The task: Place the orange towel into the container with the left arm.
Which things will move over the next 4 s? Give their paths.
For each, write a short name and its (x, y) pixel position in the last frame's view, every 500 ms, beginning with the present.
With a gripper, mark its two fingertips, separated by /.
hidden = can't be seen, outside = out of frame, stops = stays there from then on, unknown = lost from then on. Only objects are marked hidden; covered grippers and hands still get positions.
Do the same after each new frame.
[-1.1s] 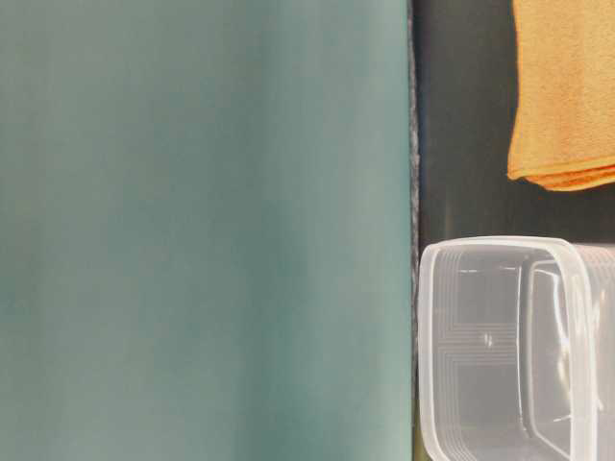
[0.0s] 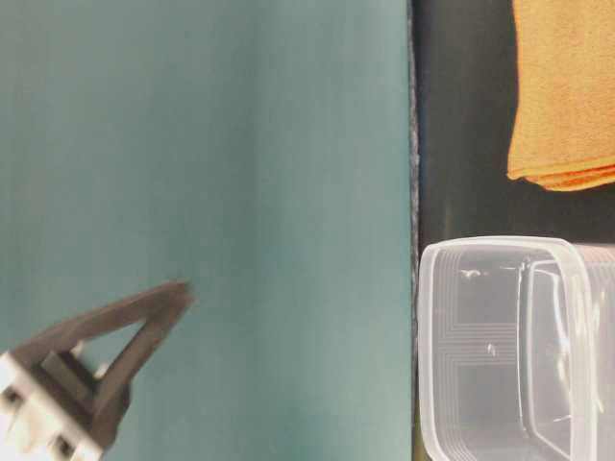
orange towel: (565, 94) (565, 94) (565, 94) (566, 91) (445, 191) (321, 292) (370, 323) (462, 337) (555, 351)
black robot gripper: (185, 283)/(191, 297) (375, 99)/(379, 113) outside outside outside (256, 336)/(259, 346) (248, 352)/(253, 372) (238, 372)/(244, 405) (228, 392)/(235, 438)

